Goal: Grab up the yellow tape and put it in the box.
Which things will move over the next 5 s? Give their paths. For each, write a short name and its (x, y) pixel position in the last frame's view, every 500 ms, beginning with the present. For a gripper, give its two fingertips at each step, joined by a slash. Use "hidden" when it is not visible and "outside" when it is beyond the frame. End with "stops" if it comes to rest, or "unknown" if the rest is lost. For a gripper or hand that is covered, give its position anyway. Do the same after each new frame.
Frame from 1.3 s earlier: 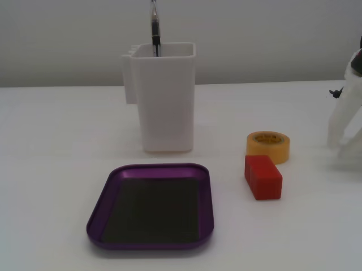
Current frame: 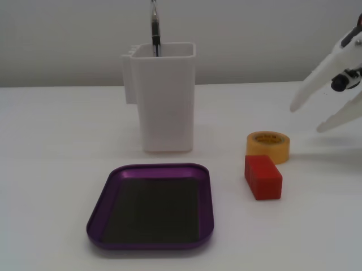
yellow tape roll: (268, 147) (268, 147) (268, 147) (277, 148) (290, 109) (304, 68) (227, 118) (164, 160) (161, 173) (157, 186) (157, 186)
white robot gripper: (292, 111)/(318, 130) (281, 126)/(321, 133) (269, 138)/(308, 143) (283, 151)/(303, 158) (298, 115)/(313, 123) (314, 79)/(330, 94) (235, 126)/(254, 137) (171, 164)/(193, 172) (166, 171)/(196, 175) (161, 177)/(200, 178) (158, 81)/(203, 88)

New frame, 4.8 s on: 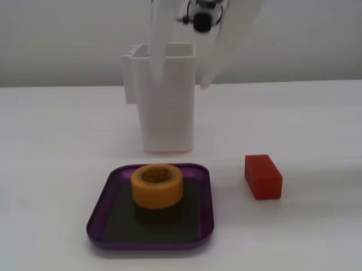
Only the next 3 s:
white robot gripper: (158, 81)/(203, 88) outside (302, 57)/(330, 78) (304, 117)/(324, 132) (318, 139)/(326, 147) stops

